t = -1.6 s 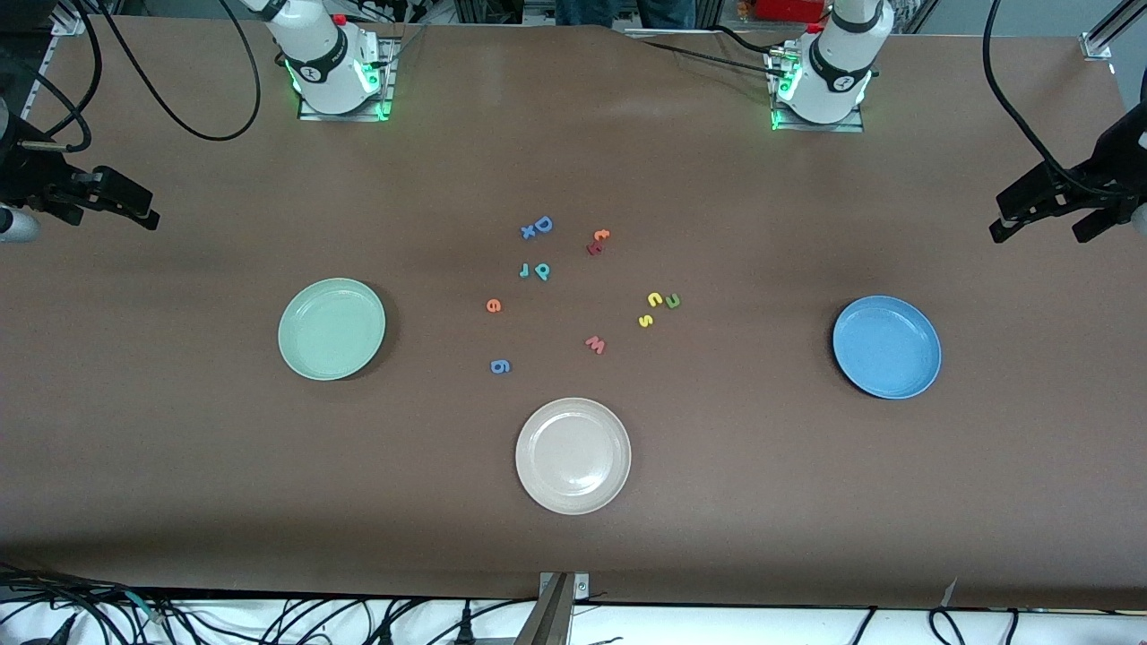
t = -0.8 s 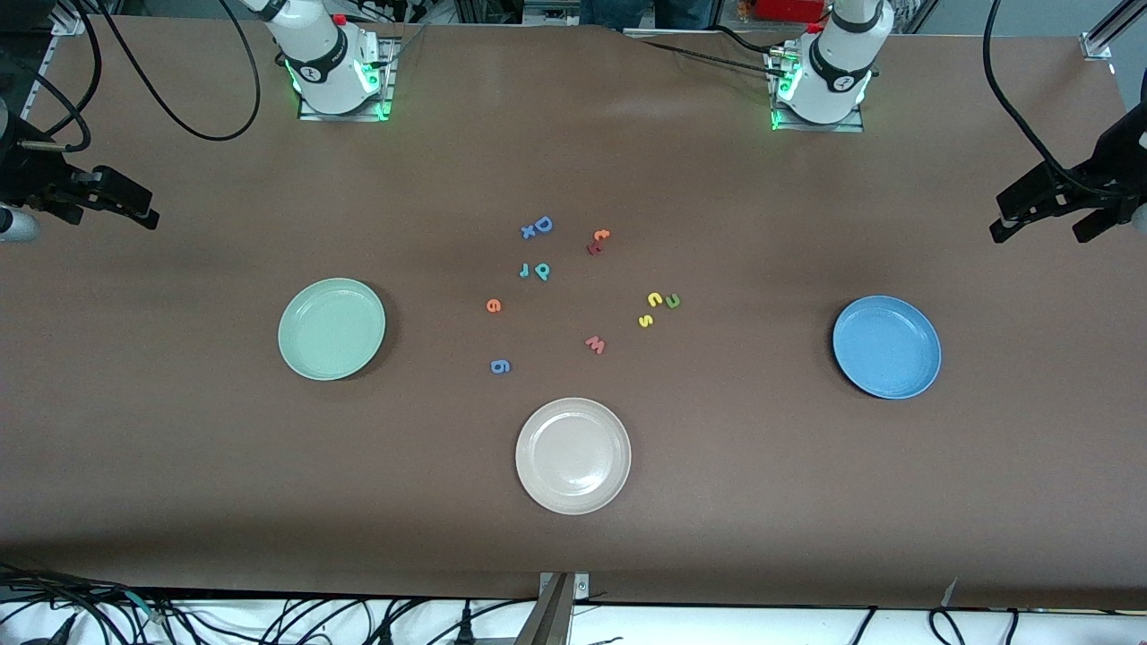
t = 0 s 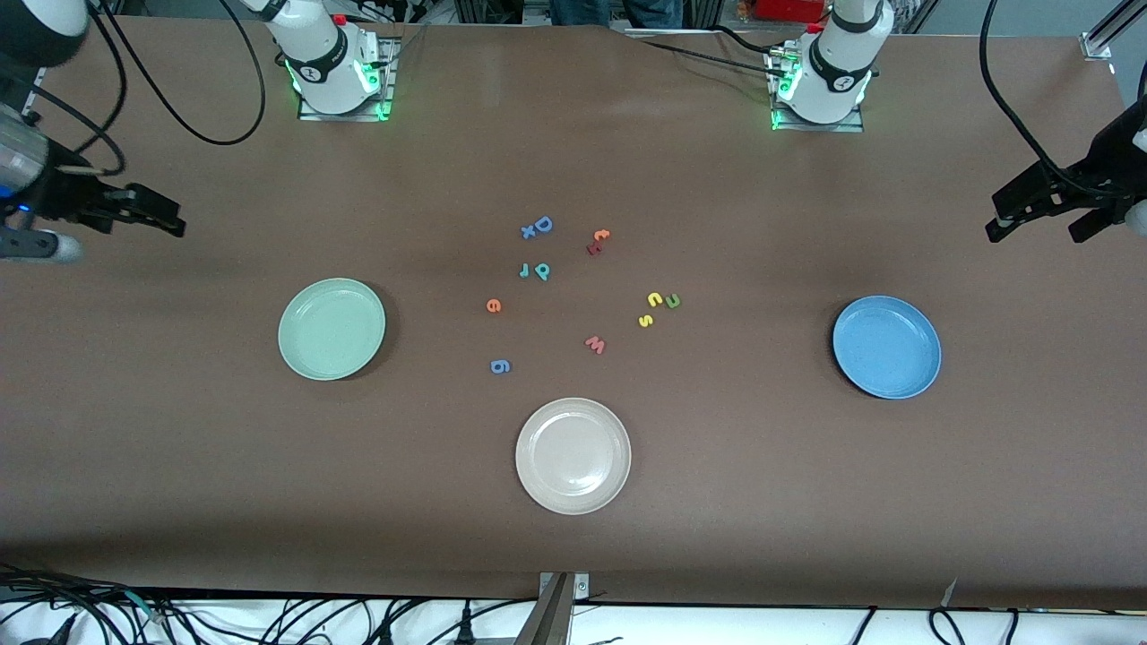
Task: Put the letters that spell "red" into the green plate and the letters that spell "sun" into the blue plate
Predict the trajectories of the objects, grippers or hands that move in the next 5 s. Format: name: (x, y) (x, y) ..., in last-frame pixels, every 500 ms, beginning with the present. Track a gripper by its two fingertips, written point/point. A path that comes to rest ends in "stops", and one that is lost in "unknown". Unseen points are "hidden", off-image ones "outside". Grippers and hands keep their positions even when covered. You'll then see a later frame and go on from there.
robot's left gripper: (991, 235)/(1068, 235) (989, 234)/(1066, 235) (985, 240)/(1061, 241) (958, 261)/(1028, 260) (884, 273)/(948, 276) (833, 288)/(890, 294) (759, 290)/(814, 288) (709, 300)/(758, 290) (687, 311)/(726, 294) (669, 308)/(701, 290) (663, 299)/(687, 287)
robot's right gripper: (118, 229)/(184, 232) (227, 258)/(289, 261) (321, 276)/(379, 276) (424, 286)/(475, 295) (462, 294)/(503, 300) (476, 298)/(502, 301) (478, 307)/(504, 310) (482, 310)/(497, 312) (469, 317)/(483, 318) (399, 332)/(414, 330) (345, 329)/(360, 326)

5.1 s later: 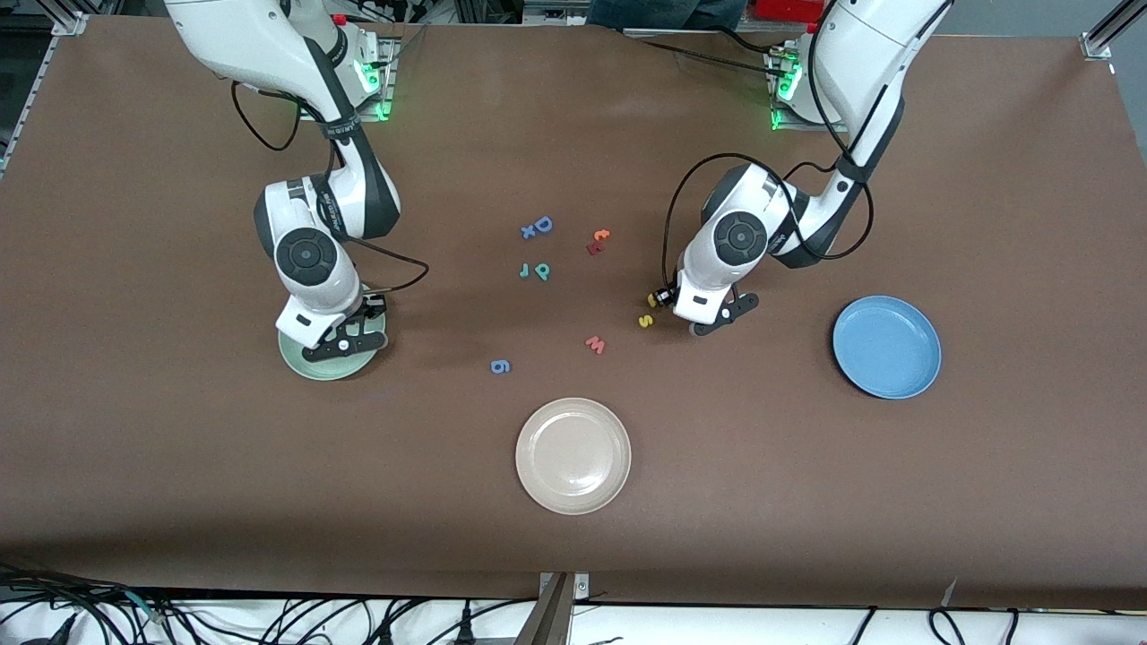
green letter u: hidden hidden hidden hidden hidden (827, 341) (887, 337) (897, 349) (901, 353) stops
robot's left gripper: (664, 299)/(688, 287) (660, 301)/(684, 288) (663, 300)/(682, 291) (666, 299)/(677, 294) (709, 318)/(721, 314) (824, 338)/(838, 339) (880, 329)/(894, 332) (895, 346)/(908, 349) (892, 347)/(916, 353) (856, 346)/(895, 352) (752, 327)/(790, 322)
robot's right gripper: (343, 324)/(358, 322) (337, 315)/(358, 312) (348, 308)/(381, 305) (433, 276)/(463, 282) (511, 271)/(538, 286) (535, 269)/(557, 287) (536, 265)/(556, 285) (534, 263)/(552, 284) stops

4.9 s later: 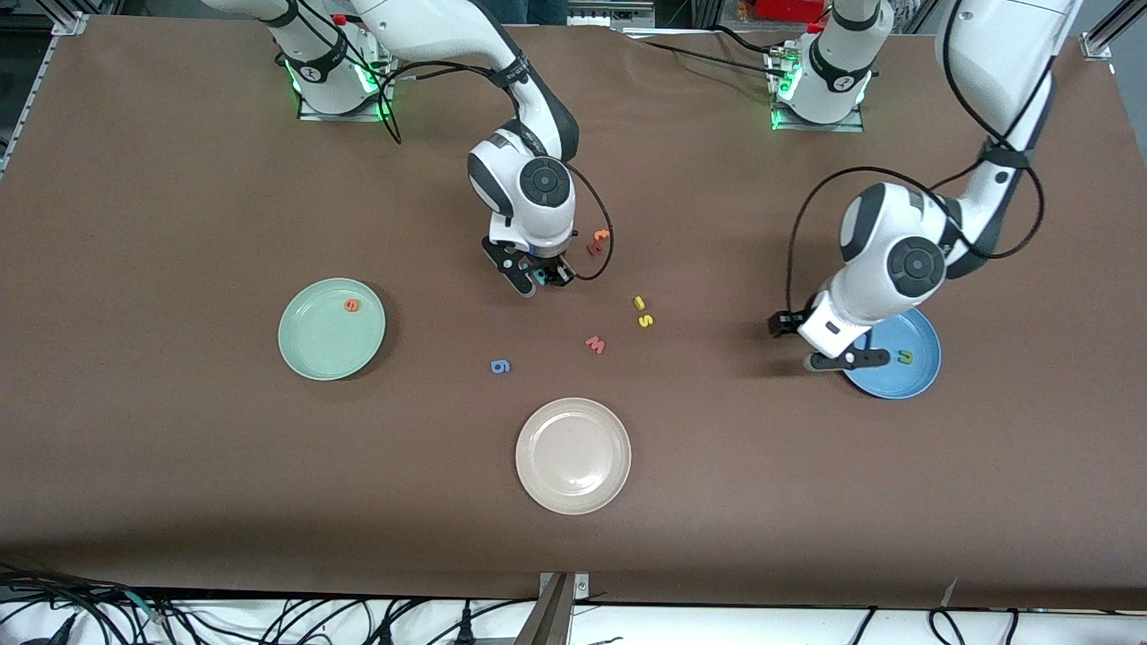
teal letter d: (539, 276) (539, 276) (533, 277) hidden hidden hidden hidden hidden hidden (326, 310) (326, 310)
robot's left gripper: (781, 333)/(819, 331) (703, 313)/(738, 302) (648, 306)/(681, 289) (631, 311)/(659, 292) (624, 307)/(651, 291) (627, 305)/(650, 292) (628, 303)/(644, 294) (632, 305)/(644, 298) (635, 303)/(640, 301) (652, 313)/(657, 311) (732, 329)/(737, 328)
robot's right gripper: (538, 267)/(548, 279) (540, 269)/(547, 278) (539, 269)/(546, 278) (500, 274)/(509, 284) (403, 289)/(415, 295) (321, 301)/(335, 304) (305, 304)/(318, 307) (298, 300)/(334, 308) (349, 292)/(397, 292) (441, 284)/(467, 279) (496, 274)/(517, 268)

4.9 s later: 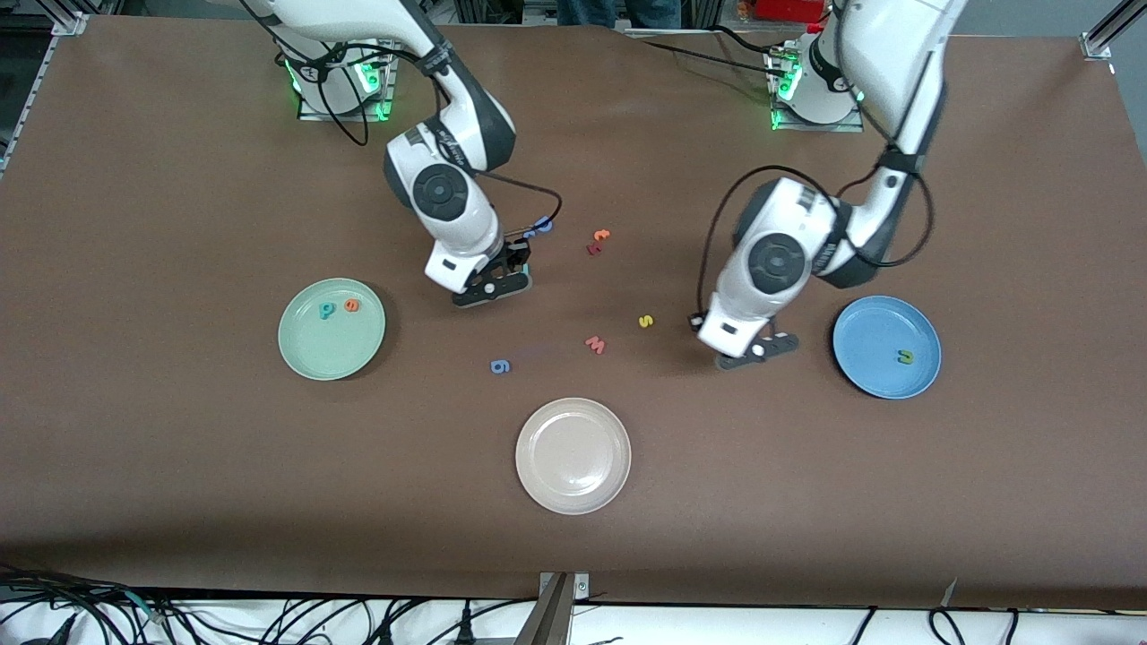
robot's left gripper: (718, 325)/(723, 323) (810, 342)/(816, 343) (858, 339)/(863, 341) (864, 326)/(869, 328) (853, 320)/(880, 332) (822, 321)/(854, 330) (749, 317)/(784, 315) (696, 312)/(738, 317) (678, 315)/(716, 336) (662, 306)/(690, 344) (646, 301)/(660, 342)
robot's right gripper: (490, 276)/(511, 270) (516, 276)/(536, 271) (522, 270)/(538, 268) (517, 272)/(532, 271) (513, 271)/(528, 270) (517, 269)/(526, 270) (513, 276)/(517, 276) (460, 289)/(464, 288) (360, 309)/(365, 308) (321, 327)/(326, 326) (322, 334)/(337, 330)

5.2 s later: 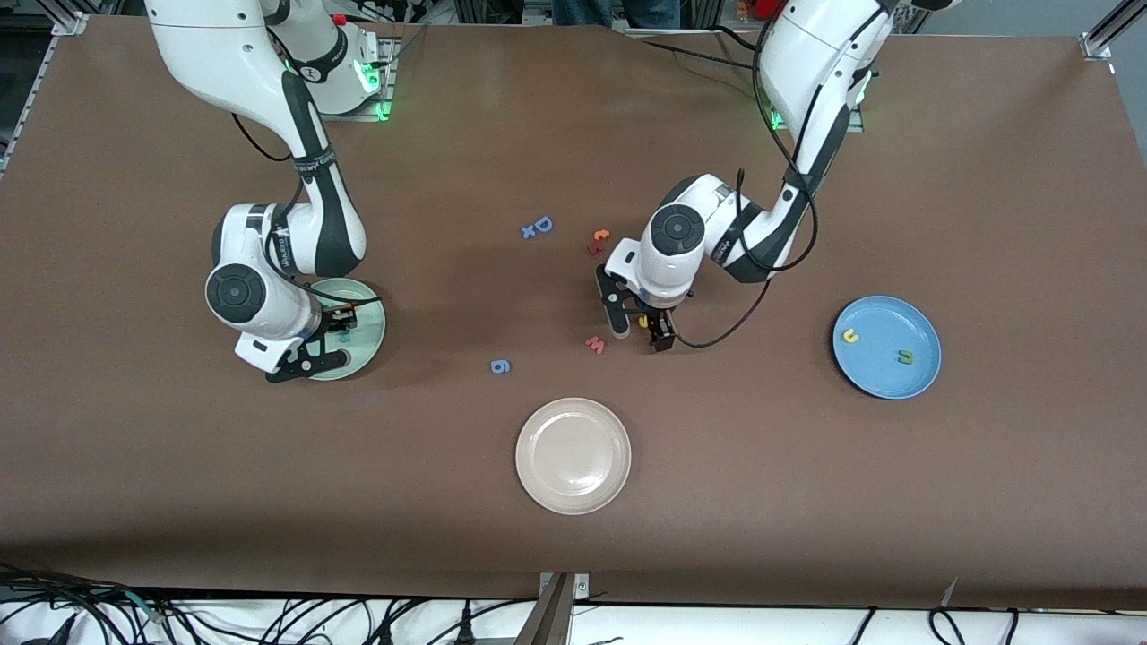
yellow letter s: (645, 321) (645, 321) hidden (642, 322) hidden hidden hidden hidden hidden hidden (866, 340)
robot's left gripper: (642, 301)/(655, 342) (637, 306)/(649, 345) (647, 313)/(660, 351) (643, 317)/(651, 344) (645, 328)/(649, 340) (675, 350)/(679, 360) (815, 361)/(823, 372) (890, 331)/(900, 337) (872, 331)/(883, 333) (871, 333)/(886, 335) (876, 351)/(924, 357)
robot's right gripper: (317, 335)/(342, 329) (301, 324)/(350, 311) (252, 292)/(309, 285) (136, 249)/(206, 243) (56, 240)/(132, 238) (64, 218)/(136, 217) (72, 222)/(145, 220) (70, 217)/(143, 215) (78, 218)/(151, 215) stops

